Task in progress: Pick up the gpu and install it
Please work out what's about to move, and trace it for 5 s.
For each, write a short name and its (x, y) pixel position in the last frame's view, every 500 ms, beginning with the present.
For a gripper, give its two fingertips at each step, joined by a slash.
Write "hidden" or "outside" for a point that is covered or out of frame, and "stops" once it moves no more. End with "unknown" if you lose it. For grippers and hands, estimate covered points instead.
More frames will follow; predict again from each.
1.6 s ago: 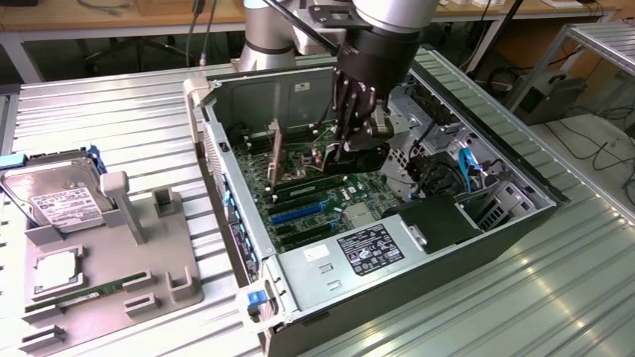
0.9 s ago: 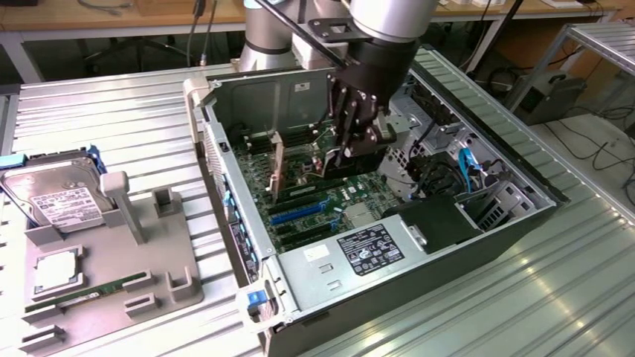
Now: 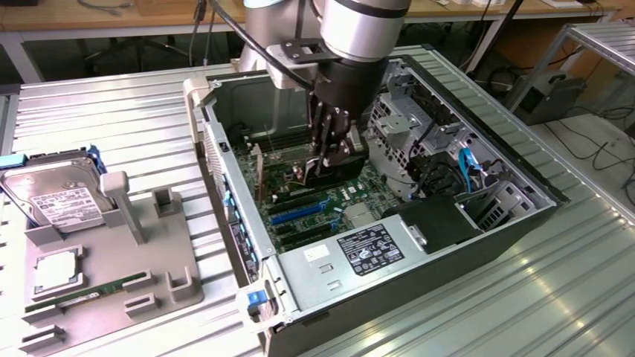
graphics card: (311, 172) (305, 176) (301, 180) (299, 185) (296, 188) (295, 190) (294, 192) (294, 193) (293, 195) (292, 200) (291, 202)
gripper: (319, 163)/(324, 172) (311, 170)/(315, 178) (310, 174)/(314, 183) (308, 180)/(312, 188) (306, 184)/(310, 192) (305, 186)/(309, 194) (304, 187)/(309, 195) (304, 188)/(308, 196) (303, 190)/(307, 198) (300, 192)/(303, 201) (299, 197)/(303, 206)

